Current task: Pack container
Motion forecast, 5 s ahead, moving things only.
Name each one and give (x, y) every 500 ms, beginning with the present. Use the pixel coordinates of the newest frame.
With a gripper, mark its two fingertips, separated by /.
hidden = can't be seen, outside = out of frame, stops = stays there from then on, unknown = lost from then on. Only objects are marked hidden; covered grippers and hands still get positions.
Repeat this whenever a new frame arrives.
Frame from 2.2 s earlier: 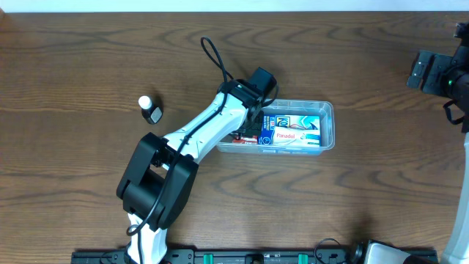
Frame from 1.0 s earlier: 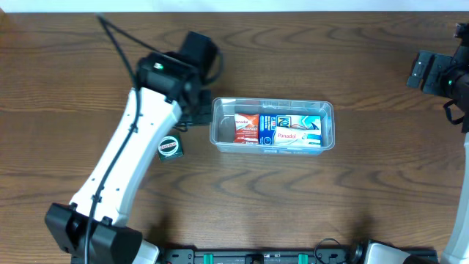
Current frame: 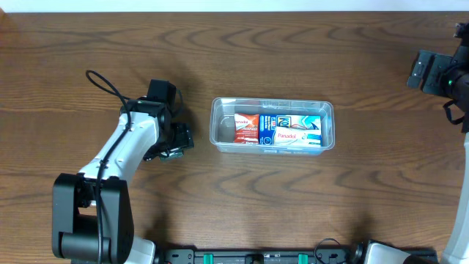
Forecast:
robot's left gripper: (159, 150)/(187, 143) (157, 152)/(186, 147) (164, 149)/(182, 147) (163, 147)/(181, 144) (195, 116)/(216, 118) (230, 114)/(251, 117) (239, 122)/(259, 125) (240, 127)/(259, 130) stops

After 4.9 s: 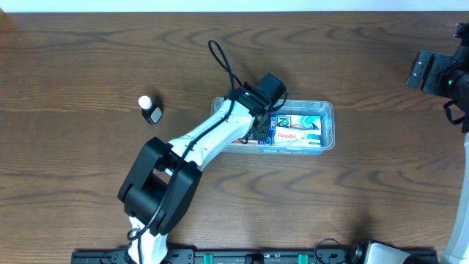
robot's left gripper: (242, 129)/(260, 132) (239, 128)/(262, 132) (239, 125)/(263, 129) (229, 121)/(257, 126) (142, 95)/(180, 95) (129, 99)/(163, 102) (139, 103)/(165, 106) (148, 105)/(157, 106) (150, 107)/(158, 108) (164, 87)/(173, 87) (214, 100)/(223, 101)

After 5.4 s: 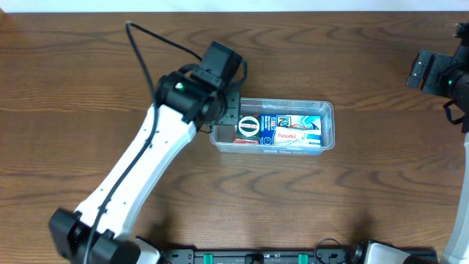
robot's left gripper: (221, 110)/(230, 111) (221, 115)/(229, 116) (222, 116)/(230, 117) (222, 121)/(230, 121) (217, 122)/(236, 120) (214, 123)/(235, 122) (195, 107)/(237, 105) (160, 120)/(205, 123) (106, 113)/(148, 96) (114, 135)/(147, 124) (120, 144)/(153, 136)

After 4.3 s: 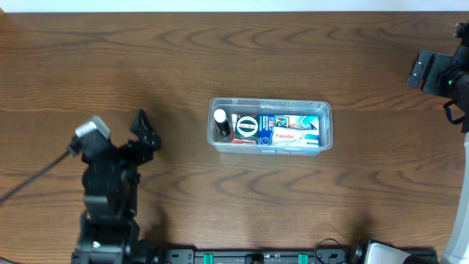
robot's left gripper: (107, 128)/(142, 113) (122, 145)/(153, 135) (119, 148)/(155, 140) (122, 157)/(158, 150) stops
robot's right gripper: (417, 63)/(464, 74) (417, 63)/(464, 74) (417, 63)/(464, 74) (417, 63)/(464, 74) (417, 63)/(464, 74) (417, 63)/(464, 74) (414, 62)/(462, 72) (394, 79)/(450, 82) (368, 130)/(413, 132) (351, 143)/(391, 144) (346, 147)/(387, 147)

